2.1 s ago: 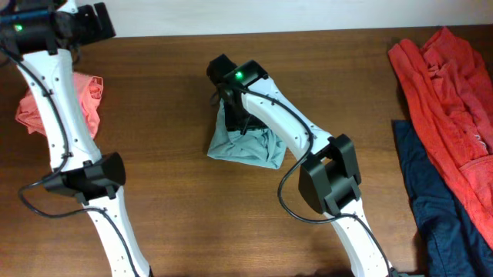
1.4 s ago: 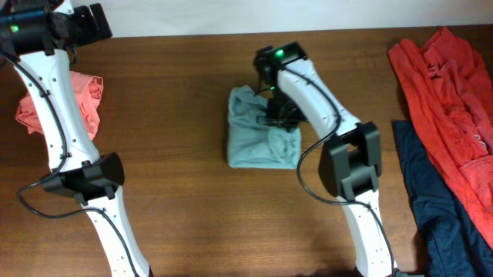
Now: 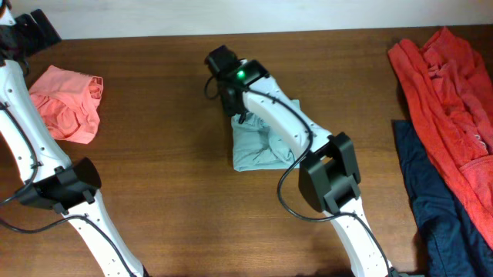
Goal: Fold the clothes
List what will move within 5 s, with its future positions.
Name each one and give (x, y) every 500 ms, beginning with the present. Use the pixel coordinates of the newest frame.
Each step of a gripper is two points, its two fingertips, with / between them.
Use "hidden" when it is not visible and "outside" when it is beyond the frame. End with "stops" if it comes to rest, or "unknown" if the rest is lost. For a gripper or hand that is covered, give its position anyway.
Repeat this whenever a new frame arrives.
light teal shirt: (267, 134) (267, 134) (267, 134) (267, 132) (269, 129) (273, 127) stops
robot's left gripper: (13, 51)/(52, 31) (15, 54)/(55, 34) (16, 56)/(55, 35) (17, 57)/(56, 36) (17, 56)/(56, 36) (17, 57)/(56, 36) (22, 55)/(60, 35) (22, 56)/(61, 36) (23, 56)/(61, 36) (25, 57)/(63, 36) (44, 55)/(82, 41)
robot's right gripper: (234, 105)/(251, 101) (225, 108)/(243, 104) (229, 108)/(243, 105) (252, 103)/(253, 103) (290, 76)/(291, 76) (301, 81)/(333, 86) (268, 95)/(292, 92) (281, 97)/(291, 94) (308, 97)/(310, 97) (312, 100)/(343, 108) (310, 97)/(346, 104)

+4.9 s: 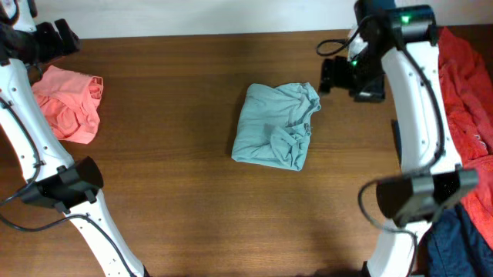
light teal shirt: (275, 126) (275, 126) (275, 126) (278, 127) (282, 128) stops
robot's left gripper: (43, 57)/(80, 41) (46, 54)/(83, 41) (47, 57)/(84, 43) (47, 57)/(85, 43) (47, 57)/(85, 44) (58, 56)/(94, 44) (153, 55)/(188, 59) (237, 122)/(258, 138) (239, 129)/(260, 143) (235, 124)/(261, 138) (204, 118)/(232, 126)
robot's right gripper: (319, 93)/(353, 99) (282, 117)/(304, 125) (273, 122)/(294, 132) (286, 142)/(287, 142) (321, 144)/(326, 146) (319, 135)/(347, 143) (383, 74)/(419, 92) (394, 76)/(430, 95) stops

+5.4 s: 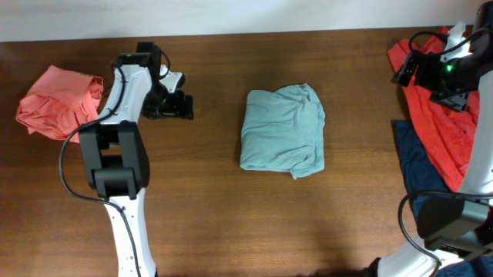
light teal shirt: (283, 130) (283, 130) (283, 130) (281, 130) (276, 128) (271, 127) (242, 111) (214, 95) (160, 82) (108, 73) (96, 82)
robot's left gripper: (168, 117)/(194, 117) (223, 85)/(249, 96) (310, 103)/(331, 130) (309, 121)/(337, 138) (300, 136)/(322, 151) (290, 138)/(293, 141) (253, 109)/(253, 109) (209, 75)/(210, 75) (138, 46)/(139, 46) (94, 57)/(95, 57) (84, 70)/(85, 70)
robot's right gripper: (393, 79)/(429, 97) (398, 77)/(436, 94) (435, 79)/(470, 105) (438, 79)/(473, 106) (436, 79)/(471, 106) (436, 79)/(470, 106) (436, 79)/(470, 105) (436, 78)/(470, 105) (429, 77)/(464, 102) (427, 77)/(462, 101) (424, 75)/(459, 100)

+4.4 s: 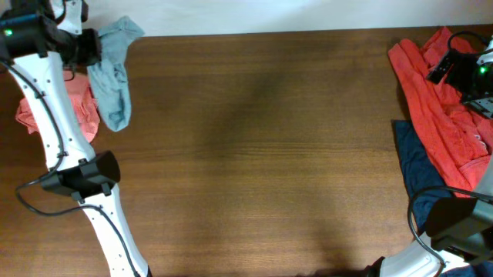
light teal shirt: (112, 71) (89, 83) (126, 77) (115, 83) (83, 91) (59, 103) (51, 112) stops
robot's left gripper: (100, 54)/(102, 54) (78, 69)/(79, 68) (117, 60)/(117, 60) (93, 66)/(94, 66) (71, 78)/(71, 77) outside/(26, 95) (3, 109)/(33, 90) (30, 80)/(65, 70) (46, 99)/(80, 89) (30, 100)/(65, 88) (27, 101)/(62, 89)

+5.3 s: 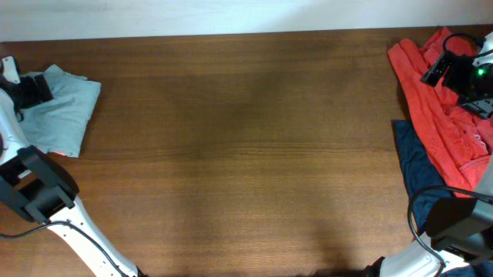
robot's left gripper: (15, 105)/(51, 93) (5, 65)/(45, 53) (140, 21)/(179, 30) (168, 21)/(206, 35) stops
robot's right gripper: (421, 79)/(456, 101) (427, 72)/(465, 91) (377, 72)/(420, 71) (368, 73)/(410, 70) (368, 73)/(410, 70) (368, 73)/(410, 70) (372, 71)/(416, 67) (395, 77)/(457, 63) (353, 157)/(398, 148) (345, 171)/(386, 162) (345, 171)/(386, 162)

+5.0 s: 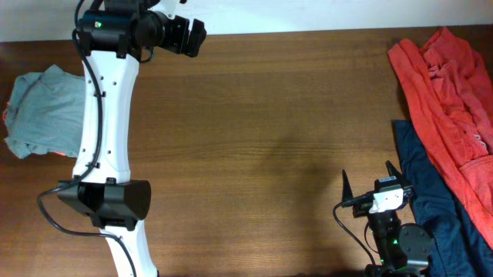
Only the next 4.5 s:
robot's left gripper: (167, 21)/(205, 35) (167, 21)/(205, 35) outside/(198, 14) (129, 70)/(174, 84) (116, 152)/(161, 152) (112, 175)/(154, 170) (109, 183)/(151, 176) stops

